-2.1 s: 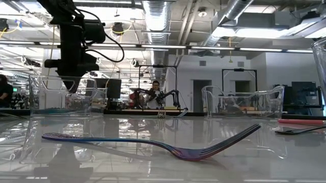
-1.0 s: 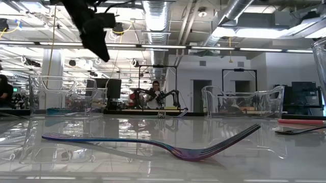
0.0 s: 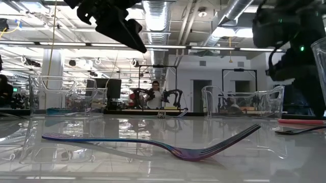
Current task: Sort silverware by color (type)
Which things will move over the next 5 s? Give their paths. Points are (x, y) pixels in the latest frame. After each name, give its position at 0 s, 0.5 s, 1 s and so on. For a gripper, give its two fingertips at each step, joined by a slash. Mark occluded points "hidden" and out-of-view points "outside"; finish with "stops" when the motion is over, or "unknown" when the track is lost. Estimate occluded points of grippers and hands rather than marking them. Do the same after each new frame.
pink-handled utensil: (308, 122) (306, 122) (295, 110) (260, 50) hidden hidden hidden hidden hidden hidden hidden
silver fork: (307, 130) (307, 130) (303, 130) (285, 127) (277, 126) stops
robot's left gripper: (145, 50)/(145, 37) (145, 49)/(145, 35) (145, 49)/(145, 35) (145, 49)/(145, 35) (145, 48)/(142, 34) (148, 47)/(146, 35) (148, 47)/(147, 34) (148, 47)/(147, 34) (146, 49)/(145, 36) (142, 41)/(132, 27) (111, 45)/(82, 29)
robot's right gripper: (320, 114)/outside (325, 130)/outside (291, 119)/(292, 118) (243, 68)/(244, 69) outside outside outside outside outside outside outside

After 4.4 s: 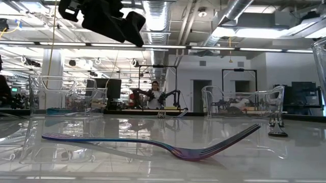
iridescent fork: (151, 143) (151, 143) (151, 143) (153, 145) (125, 132) (122, 76) (100, 68) (85, 76) (78, 85) (69, 106) (67, 111)
robot's left gripper: (142, 44)/(134, 29) (118, 43)/(95, 30) (134, 63)/(94, 44) (155, 144)/(133, 146) (118, 142)/(117, 142) (149, 60)/(149, 60) (112, 59)/(112, 59) (88, 78)/(88, 78) (83, 83)/(84, 82) (81, 84)/(87, 83) (103, 73)/(109, 69)
robot's right gripper: outside outside outside outside outside outside outside (203, 2)/(208, 7) (194, 5)/(199, 11) stops

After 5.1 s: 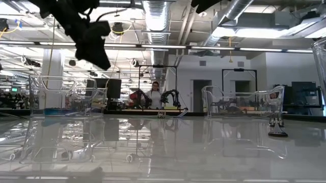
dark metal fork: (8, 115) (8, 115) (8, 115) (8, 115) (9, 115) (10, 115) (12, 115) (16, 98) (59, 57) (139, 15) (170, 18)
robot's left gripper: (108, 69)/(113, 64) (80, 61)/(81, 55) (17, 80)/(22, 79) outside/(12, 89) outside outside outside outside (68, 64)/(68, 64) outside outside
robot's right gripper: (193, 7)/(198, 13) (192, 14)/(196, 20) (193, 17)/(196, 22) (195, 17)/(198, 23) (199, 16)/(201, 22) (198, 17)/(200, 23) (197, 19)/(199, 24) (197, 18)/(200, 24) (204, 22)/(205, 27) (253, 11)/(251, 18) (258, 11)/(261, 20)

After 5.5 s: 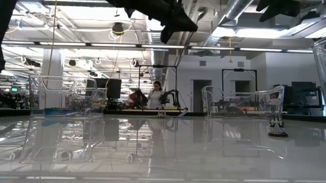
dark metal fork: (193, 33) (192, 42) (211, 68) (218, 75) (225, 81) (228, 88) (219, 93) (222, 103) (228, 110) stops
robot's left gripper: (197, 21)/(197, 21) (195, 31)/(195, 31) (219, 52)/(219, 52) (235, 45)/(235, 45) (229, 59)/(230, 59) (224, 66)/(229, 65) (214, 57)/(219, 57) (187, 45)/(190, 44) (149, 13)/(149, 12) (124, 18)/(124, 14) (132, 43)/(137, 32)
robot's right gripper: (257, 11)/(260, 21) (257, 11)/(260, 21) (257, 14)/(260, 23) (258, 17)/(262, 25) (257, 16)/(262, 25) (258, 16)/(262, 25) (261, 19)/(264, 27) (247, 18)/(250, 26) (233, 30)/(233, 34) (215, 77)/(218, 79) (205, 65)/(207, 68)

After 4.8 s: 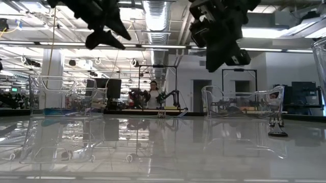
robot's left gripper: (128, 44)/(134, 33) (135, 36)/(137, 25) (132, 31)/(127, 30) (122, 40)/(122, 40) (126, 62)/(125, 59) (156, 90)/(159, 89) (157, 105)/(160, 105) (131, 63)/(128, 57) outside outside outside
robot's right gripper: (208, 68)/(210, 71) (205, 65)/(207, 68) (205, 65)/(208, 68) (205, 65)/(208, 68) (207, 65)/(209, 68) (228, 52)/(229, 55) (235, 40)/(236, 44) (225, 43)/(226, 46) (195, 33)/(196, 36) (195, 20)/(196, 24) (200, 12)/(202, 17)

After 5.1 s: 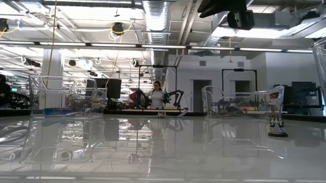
silver fork: hidden hidden hidden hidden (146, 14) (156, 10) (167, 5) hidden hidden hidden hidden
robot's left gripper: outside outside (36, 80)/(36, 79) (152, 6)/(153, 6) outside outside outside (159, 10)/outside (162, 21)/(167, 4) (162, 22)/(167, 5) (160, 24)/(162, 7)
robot's right gripper: (200, 12)/(202, 17) (213, 20)/(214, 24) outside outside outside outside outside outside outside outside outside

